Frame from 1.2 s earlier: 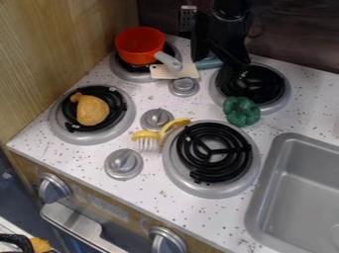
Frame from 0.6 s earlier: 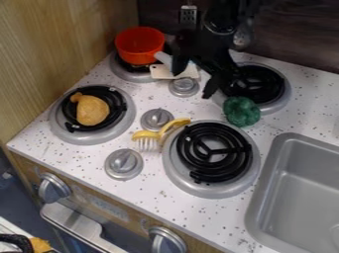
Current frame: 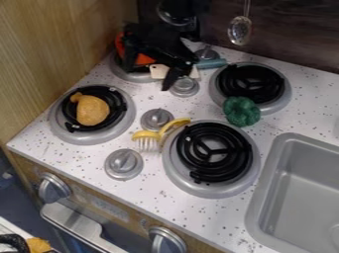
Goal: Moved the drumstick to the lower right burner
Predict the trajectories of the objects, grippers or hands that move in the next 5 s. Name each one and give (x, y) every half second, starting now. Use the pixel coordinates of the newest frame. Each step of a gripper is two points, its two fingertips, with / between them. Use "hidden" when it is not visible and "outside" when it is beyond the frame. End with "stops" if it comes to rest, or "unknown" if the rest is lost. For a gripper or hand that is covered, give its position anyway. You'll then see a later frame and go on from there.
tan toy chicken drumstick: (91, 109) (91, 109) (92, 108) (95, 106) (94, 107) (90, 109) (94, 105) (115, 90) (174, 76) (218, 93) (220, 115)
black robot gripper: (128, 72)/(164, 90) (96, 84)/(134, 93) (87, 97)/(125, 105) (80, 108)/(117, 115) (75, 110)/(112, 116) (72, 110)/(108, 116) (78, 103)/(111, 110) (102, 84)/(132, 94) (159, 71)/(191, 79) (204, 86)/(237, 96) (204, 109)/(239, 121)

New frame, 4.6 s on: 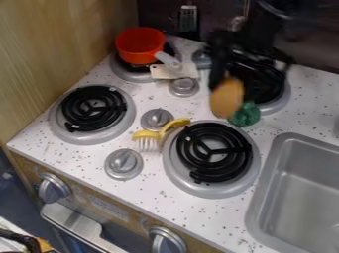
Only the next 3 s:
tan toy chicken drumstick: (227, 96) (218, 120) (215, 136) (224, 136) (217, 138) (213, 139) (215, 139)
black robot gripper: (212, 89)/(247, 99) (202, 114)/(237, 126) (198, 134)/(232, 144) (210, 132)/(249, 139) (212, 134)/(255, 140) (210, 128)/(255, 135) (203, 112)/(247, 119)

